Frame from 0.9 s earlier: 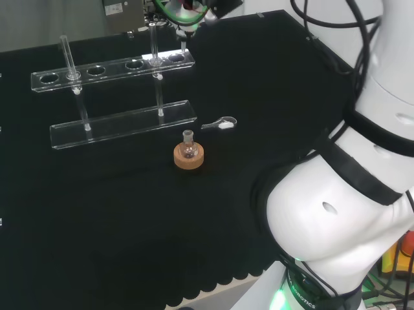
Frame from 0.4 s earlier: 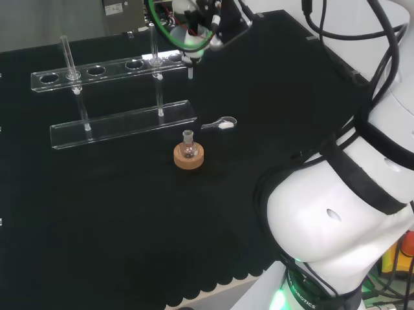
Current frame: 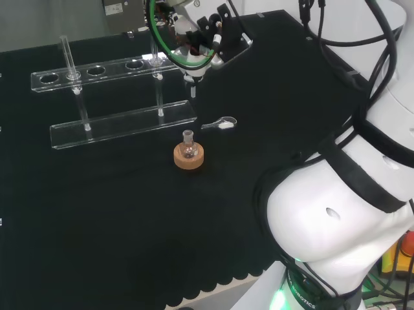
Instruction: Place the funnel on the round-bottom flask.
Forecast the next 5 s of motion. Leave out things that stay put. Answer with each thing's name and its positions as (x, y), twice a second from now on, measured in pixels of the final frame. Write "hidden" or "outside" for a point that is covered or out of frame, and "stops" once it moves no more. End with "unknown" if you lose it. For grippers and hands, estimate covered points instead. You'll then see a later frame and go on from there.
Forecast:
translucent plastic funnel: (192, 72) (189, 89) (186, 96) (188, 98) (190, 100) (193, 101) (190, 104) (187, 107) (187, 107) (187, 109) (187, 111)
robot's hand: (188, 65) (185, 84) (182, 92) (184, 97) (186, 96) (189, 98) (181, 103) (182, 103) (182, 104) (183, 107) (182, 109)

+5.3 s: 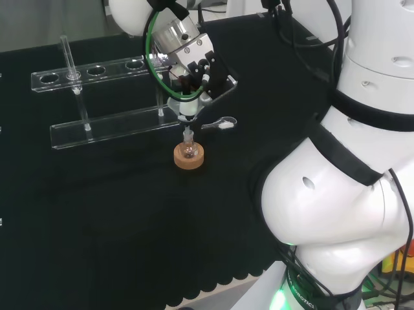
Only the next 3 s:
translucent plastic funnel: (186, 112) (186, 115) (186, 118) (187, 120) stops
robot's hand: (181, 110) (181, 112) (182, 115) (187, 116) (182, 113) (175, 105) (203, 90)

